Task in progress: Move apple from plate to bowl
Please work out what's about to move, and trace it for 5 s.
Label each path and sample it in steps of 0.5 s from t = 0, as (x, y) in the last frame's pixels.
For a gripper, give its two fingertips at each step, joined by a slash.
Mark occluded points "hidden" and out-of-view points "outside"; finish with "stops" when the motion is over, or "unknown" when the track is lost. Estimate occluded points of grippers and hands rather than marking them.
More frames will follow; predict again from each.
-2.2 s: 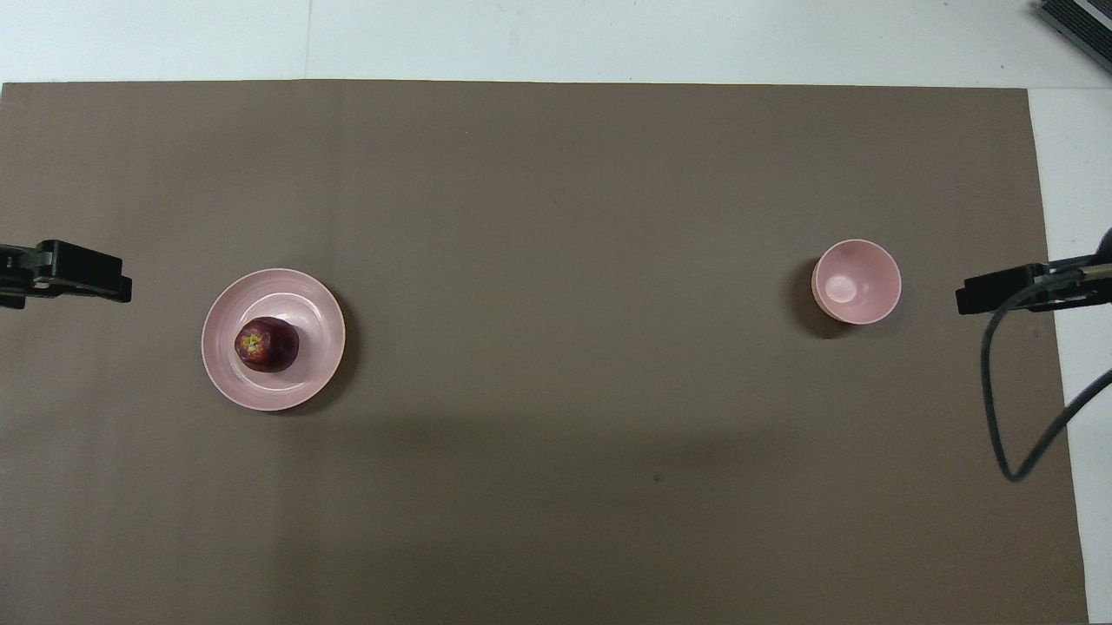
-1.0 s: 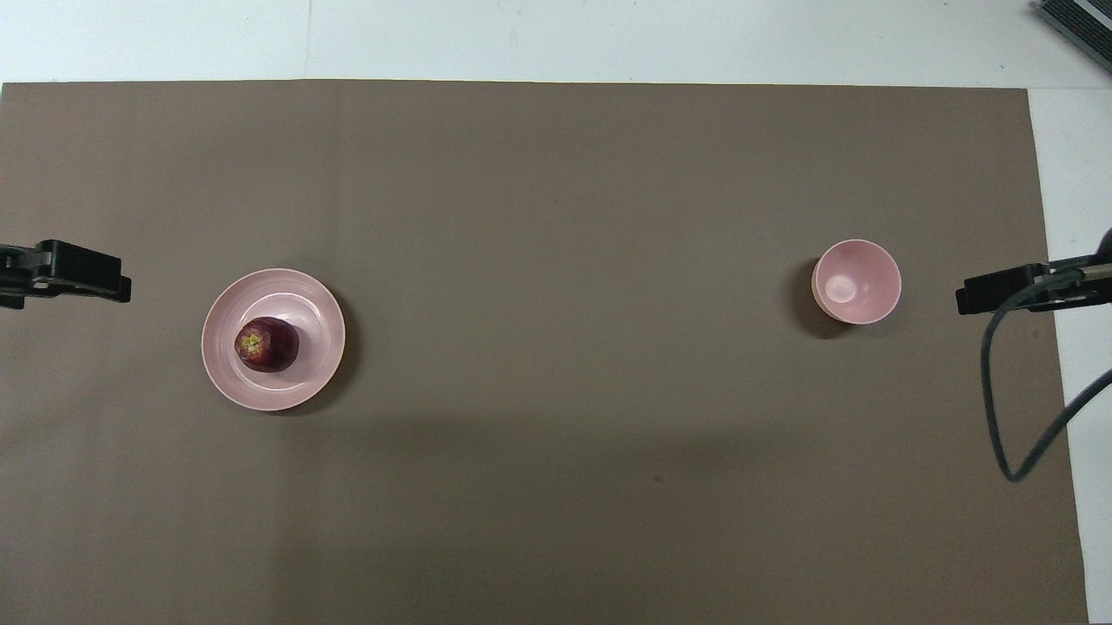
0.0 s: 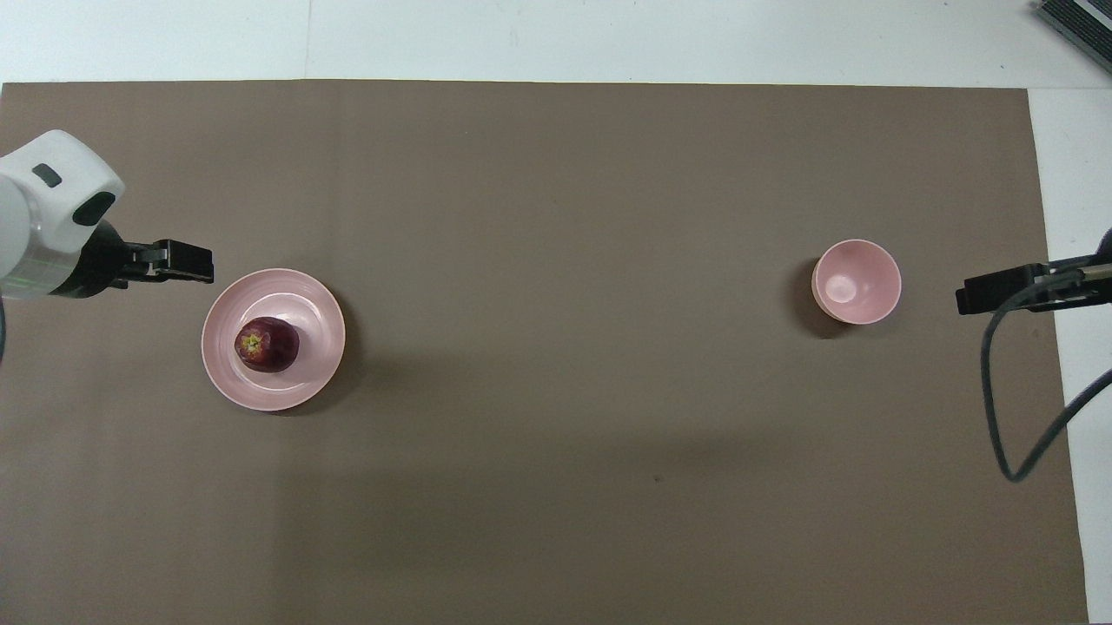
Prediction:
dark red apple: (266, 344) (266, 344) (269, 345) (261, 343) (246, 313) (231, 287) (324, 309) (423, 336) (472, 352) (499, 359) (553, 354)
robot's left gripper: (203, 271)/(121, 276) (258, 301)/(188, 306) (303, 333)/(240, 338) (297, 351)/(246, 354) (279, 308)/(222, 313) (264, 281)/(203, 286) (343, 298)/(285, 299) (466, 332)/(407, 340) (510, 342)/(451, 360) (537, 339)/(482, 377) (586, 337)/(538, 397)

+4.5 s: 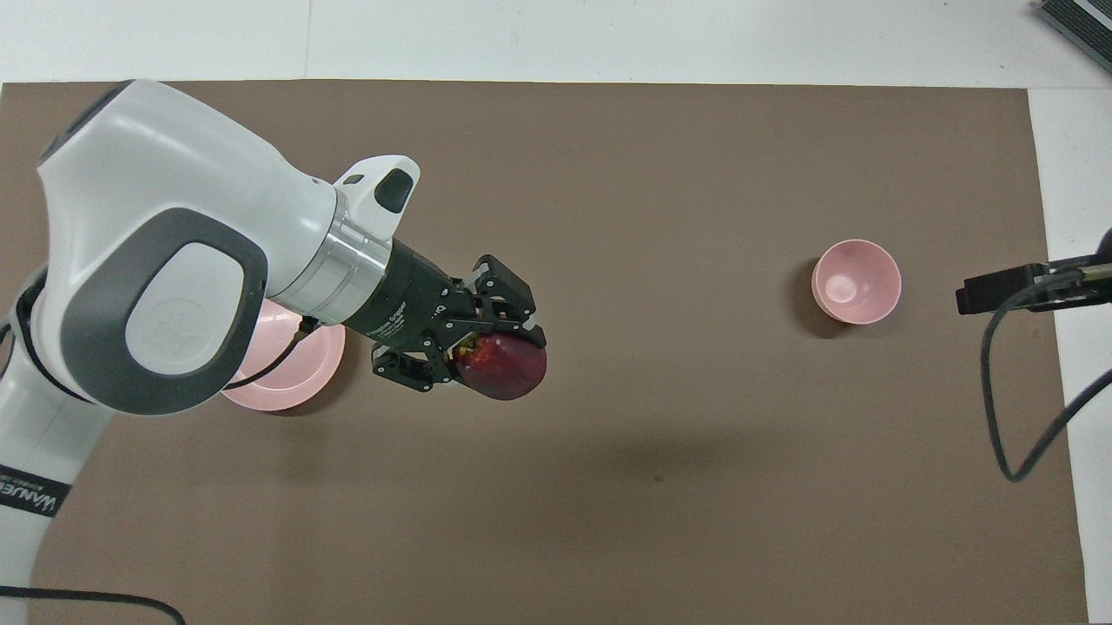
dark red apple: (500, 359) (556, 354) (595, 342) (626, 333) (693, 350) (749, 372) (825, 404) (885, 416) (905, 402) (888, 374) (882, 366)
robot's left gripper: (539, 339)/(484, 379) (589, 335)/(541, 396) (626, 299)/(594, 374) (646, 292)/(624, 371) (728, 312)/(711, 396) (774, 328)/(761, 414) (843, 356)/(840, 446) (905, 374)/(912, 469) (930, 366)/(941, 462) (890, 318)/(910, 407) (889, 318)/(910, 407)
robot's right gripper: (1065, 293)/(967, 301) (1065, 293)/(967, 301) (1084, 294)/(985, 299) (1054, 326)/(966, 328) (982, 351)/(938, 328) (927, 364)/(917, 323) (889, 366)/(879, 324) (874, 381)/(860, 342) (879, 389)/(866, 349) (879, 407)/(866, 370) (881, 409)/(867, 373)

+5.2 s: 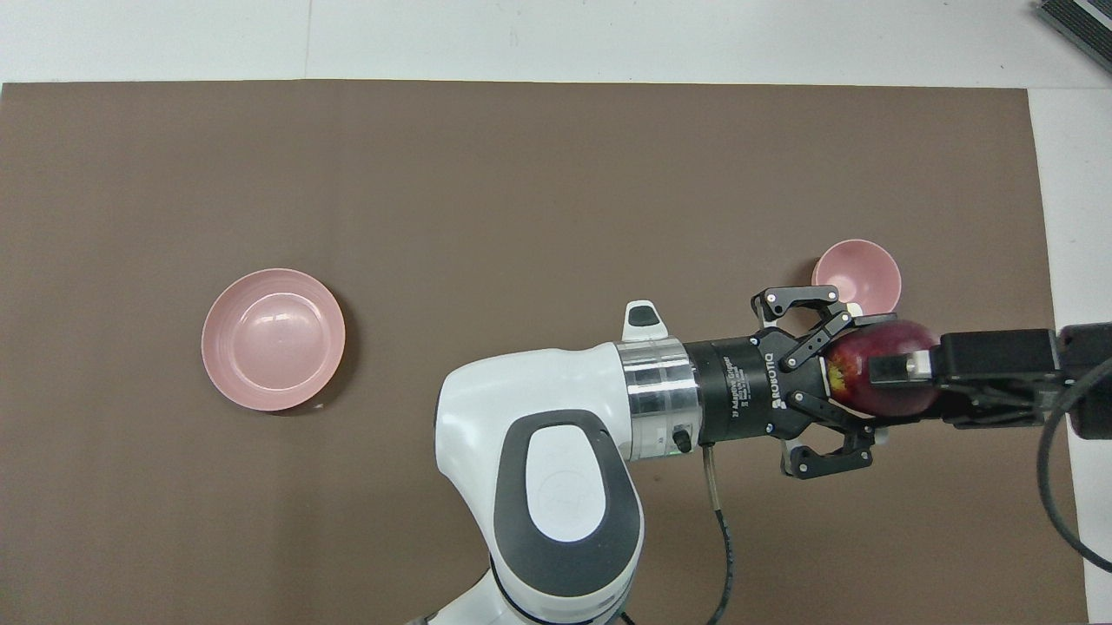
dark red apple: (884, 368) (909, 389) (915, 397) (917, 399) (910, 402) (899, 398) (919, 377) (924, 318) (902, 288) (874, 283) (862, 285)
robot's left gripper: (894, 319)/(915, 408) (917, 339)/(937, 431) (925, 349)/(944, 441) (925, 350)/(945, 442) (911, 338)/(935, 453) (843, 308)/(847, 412) (719, 295)/(685, 375) (564, 280)/(510, 330) (381, 290)/(310, 292) (304, 276)/(226, 272) (253, 267)/(169, 265)
robot's right gripper: (883, 402)/(869, 371) (888, 394)/(873, 369) (892, 404)/(878, 380) (892, 405)/(878, 380) (887, 409)/(871, 381) (883, 405)/(862, 377) (925, 393)/(884, 368) (935, 318)/(877, 297) (931, 290)/(867, 284) (909, 281)/(848, 279) (903, 285)/(844, 283)

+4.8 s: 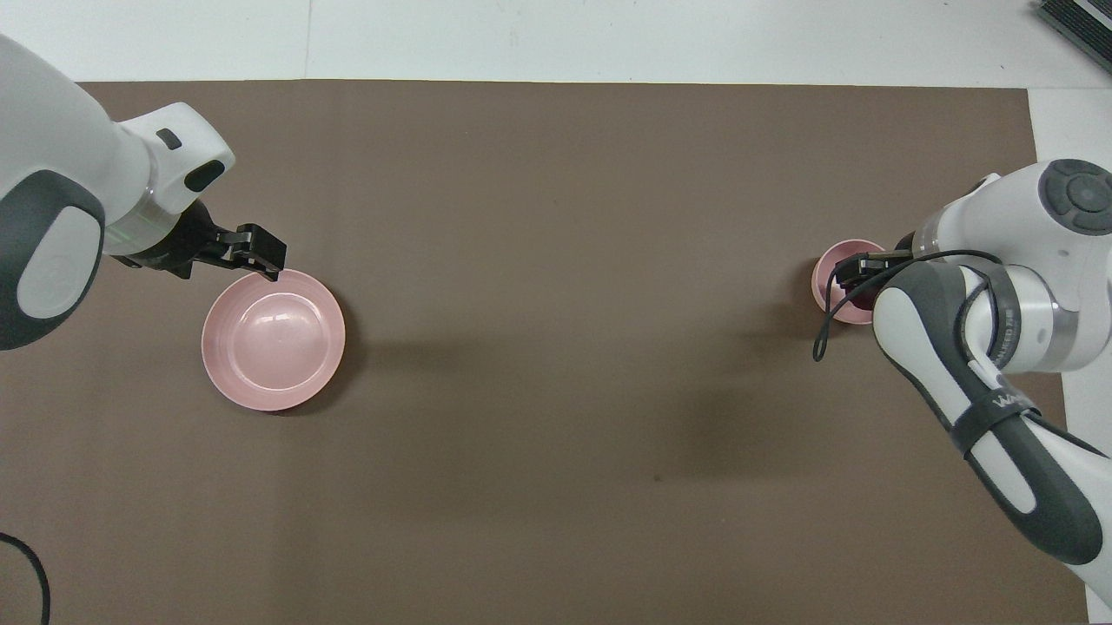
robot's left gripper: (271, 270)/(190, 268) (224, 262)/(131, 259) (138, 260)/(33, 255) (103, 299)/outside (89, 298)/outside stops
robot's right gripper: (905, 283)/(845, 281) (899, 284)/(840, 283) (896, 283)/(838, 282) (898, 283)/(836, 282) (895, 280)/(832, 280) (917, 269)/(850, 268) (980, 280)/(902, 277) (1060, 312)/(971, 303) (1097, 325)/(1001, 318) (1105, 325)/(1008, 328) outside/(1015, 323)

